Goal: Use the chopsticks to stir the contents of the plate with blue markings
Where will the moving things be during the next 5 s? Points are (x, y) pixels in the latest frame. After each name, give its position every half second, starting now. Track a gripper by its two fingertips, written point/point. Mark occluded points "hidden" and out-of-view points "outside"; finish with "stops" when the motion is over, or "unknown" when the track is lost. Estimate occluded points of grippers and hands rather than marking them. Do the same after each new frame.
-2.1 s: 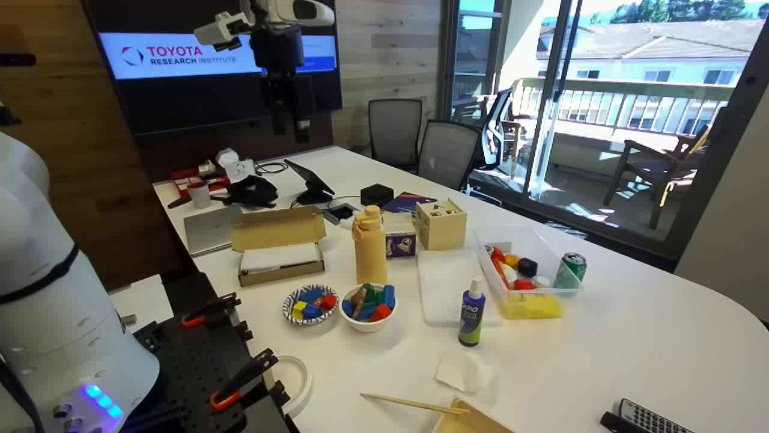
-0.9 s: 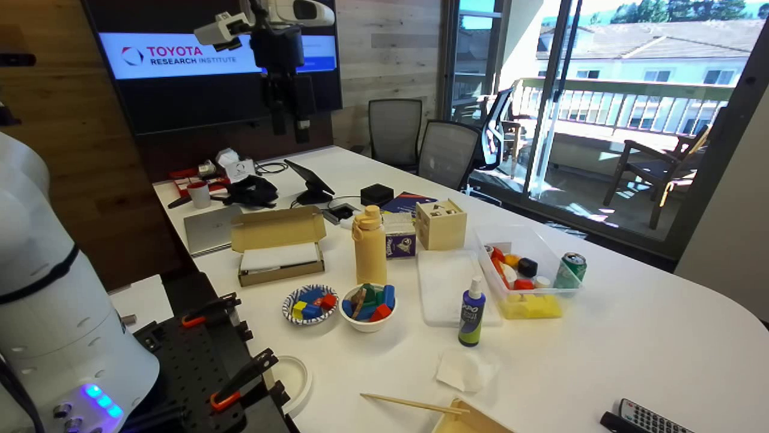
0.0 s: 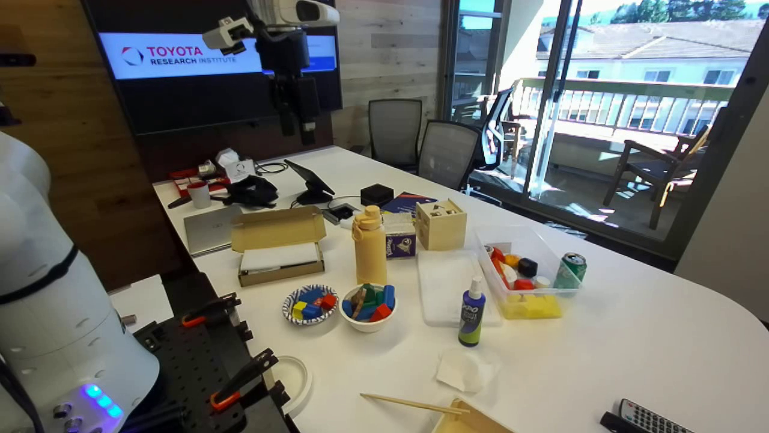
wooden chopsticks: (416, 404) (416, 404) (416, 404) (416, 404) (416, 404) (416, 404) (416, 404) (414, 405) (413, 405) (424, 401) (440, 369)
gripper: (312, 144)/(292, 136) (371, 200)/(361, 180) (419, 317)/(424, 276) (438, 397)/(460, 352) (448, 421)/(474, 380) outside/(467, 397) outside/(465, 402) outside/(462, 416) outside/(456, 430) outside/(456, 431) (497, 385)/(499, 380)

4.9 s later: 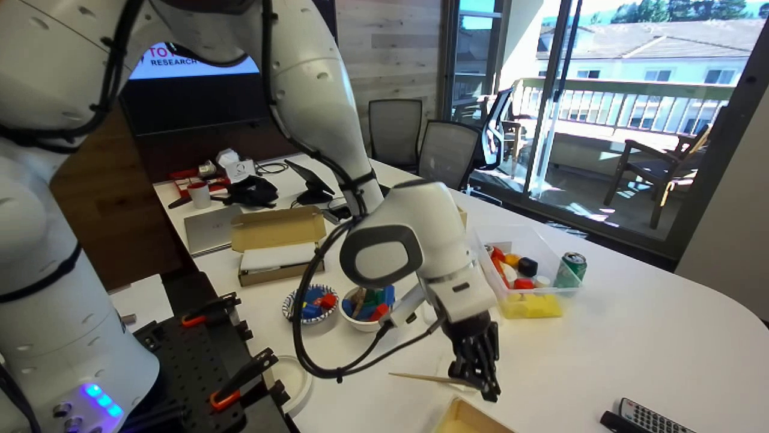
wooden chopsticks: (440, 379) (416, 314) (373, 273) (344, 259) (329, 267) (329, 280) (336, 281) (338, 281) (335, 285) (333, 283) (331, 273)
gripper: (493, 399)/(495, 394) (464, 301)/(465, 297) (415, 253)/(416, 249) (380, 239)/(380, 236) (361, 248)/(361, 246) (362, 262)/(361, 260) (374, 259)/(374, 256) (375, 260)/(375, 258) (370, 272)/(370, 269) (378, 262)/(377, 260) (368, 250)/(368, 248)

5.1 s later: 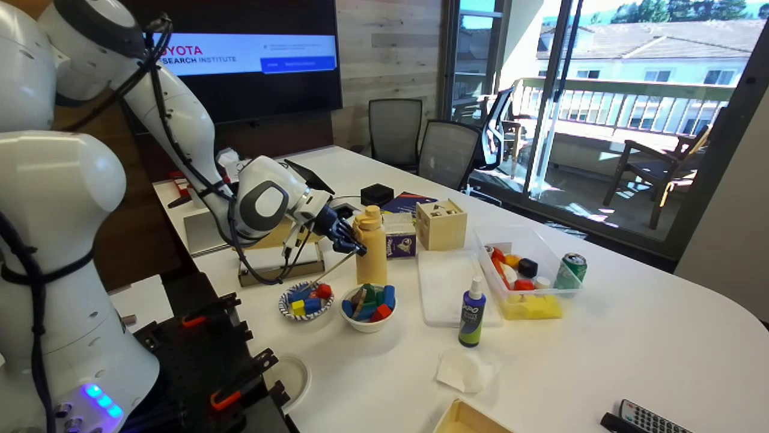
wooden chopsticks: (330, 271) (332, 281) (336, 278) (336, 280) (335, 282) (336, 280) (332, 282) (332, 286) (336, 284) (343, 277) (363, 280)
gripper: (365, 251)/(365, 248) (367, 260)/(367, 258) (375, 255)/(375, 253) (371, 253)/(371, 251) (371, 260)/(371, 257) (375, 256)/(375, 254) (368, 259)/(368, 257) (370, 264)/(371, 262) (375, 260)/(375, 257) (374, 259)/(374, 256) (402, 251)/(403, 249)

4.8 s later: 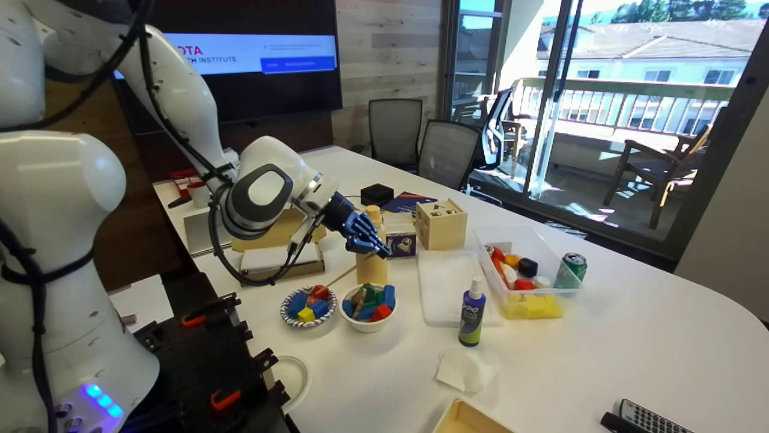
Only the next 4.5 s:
wooden chopsticks: (348, 272) (384, 293) (411, 320) (424, 358) (437, 395) (433, 407) (417, 402) (406, 398) stops
gripper: (386, 253)/(387, 250) (433, 260)/(435, 256) (465, 325)/(468, 320) (489, 388)/(492, 383) (489, 426)/(492, 420) outside outside/(502, 424) outside/(508, 406) outside/(512, 394) (483, 425)/(507, 382)

